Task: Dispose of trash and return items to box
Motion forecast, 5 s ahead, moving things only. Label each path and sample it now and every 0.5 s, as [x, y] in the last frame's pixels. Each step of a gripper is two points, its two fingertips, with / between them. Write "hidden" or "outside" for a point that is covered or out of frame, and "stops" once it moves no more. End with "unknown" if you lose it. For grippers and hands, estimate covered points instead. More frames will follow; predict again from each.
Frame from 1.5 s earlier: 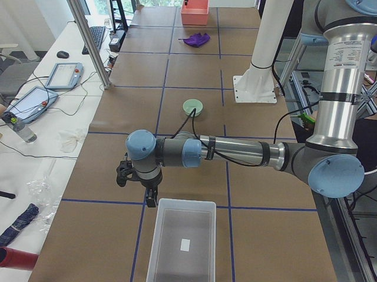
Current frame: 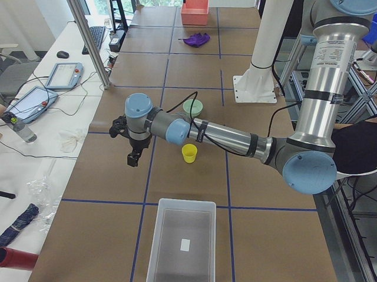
yellow cup: [189, 153] [190, 153] [190, 153] [190, 154] [189, 154] [189, 154] [185, 147] [180, 141] [174, 151] [167, 165] [165, 177]
robot's left gripper: [135, 165]/[145, 149] [157, 162]/[162, 145] [181, 159]/[181, 143] [188, 162]/[186, 147] [190, 165]/[189, 151] [189, 160]/[189, 158] [186, 154]/[186, 153] [181, 146]/[181, 145] [174, 154]/[174, 153] [165, 170]/[165, 170] [162, 184]/[162, 184]
robot's right gripper: [185, 4]/[185, 1] [184, 4]/[185, 0] [183, 3]/outside [184, 4]/[185, 0] [182, 4]/[184, 0] [181, 3]/outside [180, 3]/outside [181, 6]/[183, 2] [181, 16]/[183, 12] [185, 29]/[186, 23] [190, 39]/[189, 33]

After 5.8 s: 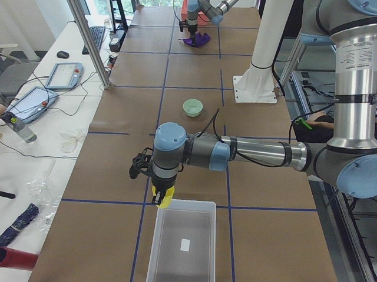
yellow cup: [163, 196] [164, 203] [164, 210] [165, 217] [169, 219] [174, 220] [179, 219] [182, 218] [185, 217] stops
purple cloth: [196, 40] [196, 40] [196, 40] [196, 40] [188, 32] [183, 23] [183, 17] [182, 13] [181, 10] stops
robot's left gripper: [160, 201]/[160, 201] [159, 211]/[160, 210] [160, 213]/[160, 212] [162, 222]/[163, 221] [168, 228]/[168, 227] [174, 226]/[174, 226] [179, 224]/[179, 223] [183, 223]/[183, 222] [181, 226]/[183, 218] [177, 226]/[182, 205] [167, 207]/[173, 187]
robot's right gripper: [194, 47]/[192, 40] [194, 47]/[193, 40] [195, 46]/[194, 43] [194, 41]/[194, 41] [188, 28]/[188, 28] [182, 13]/[183, 12] [181, 4]/[181, 4] outside stops

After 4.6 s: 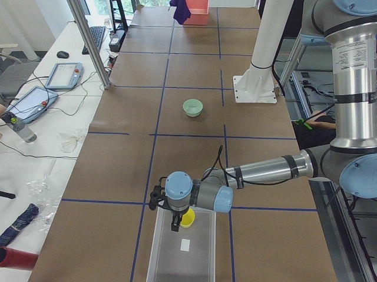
pale green bowl: [193, 107] [193, 107] [193, 107] [193, 107] [193, 107] [193, 107] [193, 107] [193, 107] [193, 107] [191, 107] [184, 104]
purple cloth: [181, 10] [183, 8] [185, 5] [189, 5] [194, 8] [199, 11] stops
robot's left gripper: [177, 225]/[182, 204] [165, 203]/[171, 183] [154, 164]/[161, 146] [157, 133]/[162, 117] [176, 120]/[176, 105] [181, 117]/[181, 102] [189, 118]/[188, 104] [193, 116]/[191, 104] [196, 120]/[194, 110] [196, 118]/[195, 114] [196, 112]/[196, 112]

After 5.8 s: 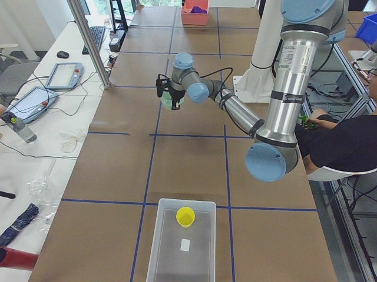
pale green bowl: [173, 100] [161, 131] [151, 164] [162, 208] [171, 239] [178, 253] [184, 264] stops
robot's left gripper: [173, 110]/[173, 109] [161, 130]/[161, 129] [150, 176]/[150, 175] [158, 227]/[158, 227] [179, 255]/[179, 254] [186, 268]/[186, 267] [182, 271]/[180, 263] [163, 251]/[155, 228] [140, 200]/[134, 177] [142, 185]/[142, 164] [145, 190]/[150, 171]

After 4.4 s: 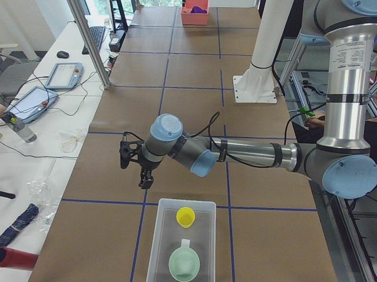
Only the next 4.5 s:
robot's left gripper: [141, 186]/[139, 164] [145, 189]/[149, 169] [150, 199]/[155, 179] [151, 202]/[157, 183] stops

